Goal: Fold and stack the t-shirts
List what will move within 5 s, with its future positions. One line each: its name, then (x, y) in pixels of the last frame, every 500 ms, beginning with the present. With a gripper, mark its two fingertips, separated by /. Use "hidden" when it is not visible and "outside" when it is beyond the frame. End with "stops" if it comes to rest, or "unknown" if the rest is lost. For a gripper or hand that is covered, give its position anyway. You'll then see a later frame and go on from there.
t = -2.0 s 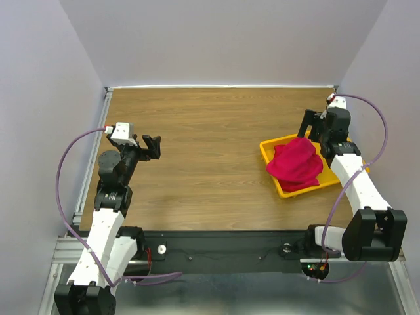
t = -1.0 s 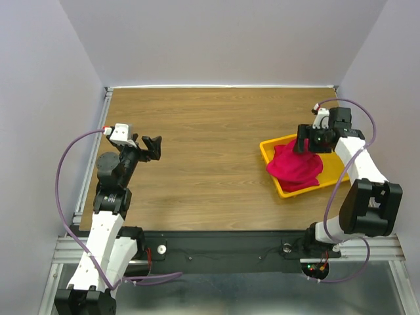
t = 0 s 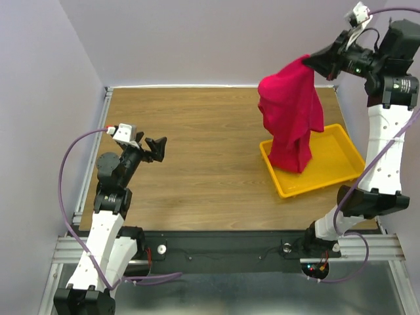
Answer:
red t-shirt: (291, 113) (244, 82) (204, 131) (195, 167) (197, 175) stops
yellow plastic bin: (314, 161) (314, 161) (314, 161) (314, 161) (314, 161) (314, 161) (313, 159) (307, 149) (303, 140) (317, 128) (317, 128)
left gripper: (166, 138)/(146, 138) (165, 137)/(146, 139) (156, 136)/(134, 139) (150, 135)/(122, 132) (154, 136)/(127, 132) (157, 137)/(131, 132) (158, 137)/(132, 132) stops
right gripper: (303, 60)/(305, 63) (255, 23)/(257, 26) (215, 69)/(217, 73) (205, 114)/(209, 118) (232, 140)/(242, 148) (253, 153)/(262, 168) (263, 161)/(271, 177) (273, 168)/(277, 174) (288, 172)/(293, 176) (297, 156)/(307, 159) (284, 137)/(297, 137)

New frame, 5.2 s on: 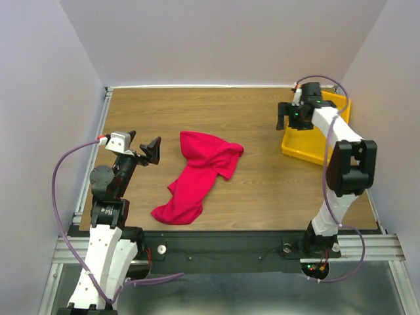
yellow plastic bin: (316, 127) (316, 125) (319, 123) (326, 121) (327, 118) (327, 115) stops
left gripper: (160, 137)/(135, 131) (160, 137)/(135, 131) (160, 137)/(135, 131) (160, 137)/(135, 131) (160, 137)/(135, 131) (160, 137)/(135, 131) (165, 137)/(143, 131) (185, 147)/(172, 134) (208, 169)/(207, 146) (213, 165)/(214, 157) (199, 139)/(198, 137)
right gripper: (279, 129)/(293, 128) (277, 128)/(289, 130) (286, 135)/(292, 136) (294, 135)/(300, 135) (296, 132)/(302, 133) (298, 130)/(304, 130) (299, 122)/(307, 122) (283, 129)/(297, 129) (259, 161)/(278, 166) (260, 170)/(279, 175) (261, 171)/(280, 176)

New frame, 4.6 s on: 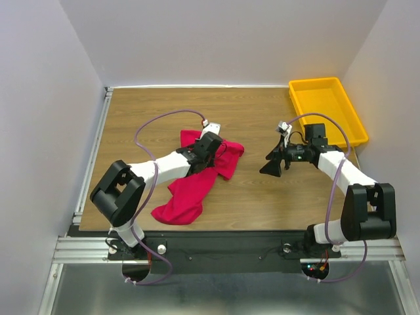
red t-shirt: (197, 176) (194, 171) (187, 161) (182, 152) (182, 152) (185, 150) (192, 145) (198, 140) (201, 149) (200, 159) (198, 156)
left gripper: (214, 163)/(214, 159) (195, 133)/(193, 131) (176, 103)/(173, 104) (168, 91)/(166, 92) (166, 94)/(164, 95) (161, 98)/(159, 98) (156, 100)/(153, 99) (150, 102)/(147, 99) (153, 115)/(150, 112) (158, 119)/(150, 109) (156, 120)/(139, 99)
right gripper: (260, 171)/(279, 176) (261, 171)/(280, 176) (259, 172)/(278, 176) (225, 167)/(239, 169) (200, 153)/(208, 154) (211, 134)/(215, 135) (232, 114)/(235, 116) (252, 94)/(255, 96) (245, 101)/(248, 103) (229, 116)/(236, 115) (236, 135)/(248, 135)

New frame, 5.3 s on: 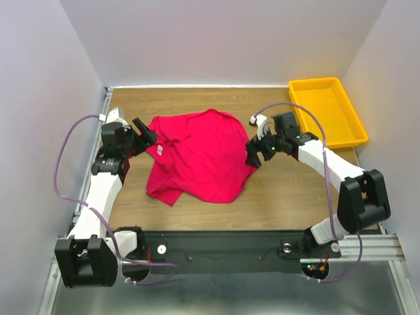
red t-shirt: (198, 156) (198, 156) (198, 156) (197, 156) (200, 157) (210, 159) (213, 162) (213, 162) (213, 162) (214, 164) (214, 166)
left gripper: (156, 139)/(136, 119) (167, 160)/(158, 141) (157, 160)/(152, 150) (148, 159)/(146, 156) (142, 157)/(141, 155) (140, 155)/(139, 152) (145, 149)/(127, 128) (150, 163)/(138, 148) (158, 189)/(157, 182) (160, 178)/(150, 166) (163, 165)/(141, 147)
right gripper: (247, 162)/(259, 167) (249, 172)/(260, 172) (251, 172)/(261, 171) (254, 170)/(260, 169) (266, 172)/(268, 173) (296, 191)/(300, 192) (278, 179)/(294, 190) (266, 173)/(278, 174) (256, 169)/(271, 169) (257, 153)/(270, 153) (257, 136)/(269, 136)

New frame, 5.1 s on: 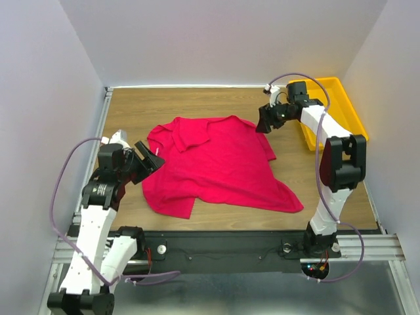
red t-shirt: (214, 166) (214, 166) (214, 166) (214, 166) (215, 166) (215, 166) (215, 166) (215, 166) (216, 163) (218, 142) (219, 98)
left gripper: (163, 162)/(139, 142) (166, 155)/(143, 135) (168, 148)/(147, 129) (170, 144)/(153, 123) (177, 141)/(164, 119) (182, 145)/(171, 124) (181, 147)/(176, 136) (181, 148)/(179, 144) (173, 128)/(171, 125) (153, 82)/(152, 79) (135, 40)/(133, 37)
right gripper: (257, 131)/(268, 132) (264, 145)/(273, 144) (271, 158)/(277, 157) (277, 150)/(280, 150) (278, 146)/(281, 146) (276, 147)/(280, 148) (276, 147)/(280, 148) (277, 147)/(280, 148) (279, 132)/(282, 133) (292, 90)/(294, 93) (315, 43)/(319, 46)

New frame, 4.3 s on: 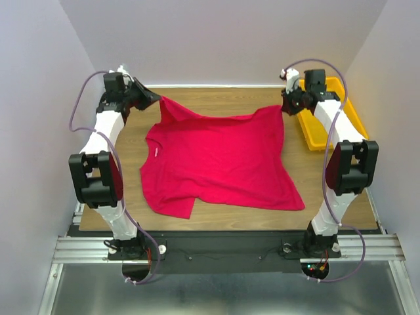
red t-shirt: (218, 159) (219, 116) (220, 72) (218, 93) (214, 122) (207, 156) (206, 152) (207, 151) (207, 152) stops
left gripper: (161, 98)/(159, 96) (142, 57)/(140, 54) (123, 15)/(121, 11) (82, 7)/(78, 4) (81, 28)/(78, 25) (144, 88)/(144, 86) (148, 85)/(147, 82) (150, 84)/(149, 82) (149, 87)/(149, 84) (146, 90)/(146, 87) (146, 100)/(146, 97)
right gripper: (282, 109)/(285, 112) (306, 62)/(309, 65) (330, 14)/(333, 18) (352, 5)/(356, 8) (339, 30)/(343, 32) (274, 103)/(277, 106) (271, 93)/(273, 97) (270, 87)/(273, 90) (270, 93)/(273, 96) (270, 98)/(273, 100) (271, 98)/(274, 100)

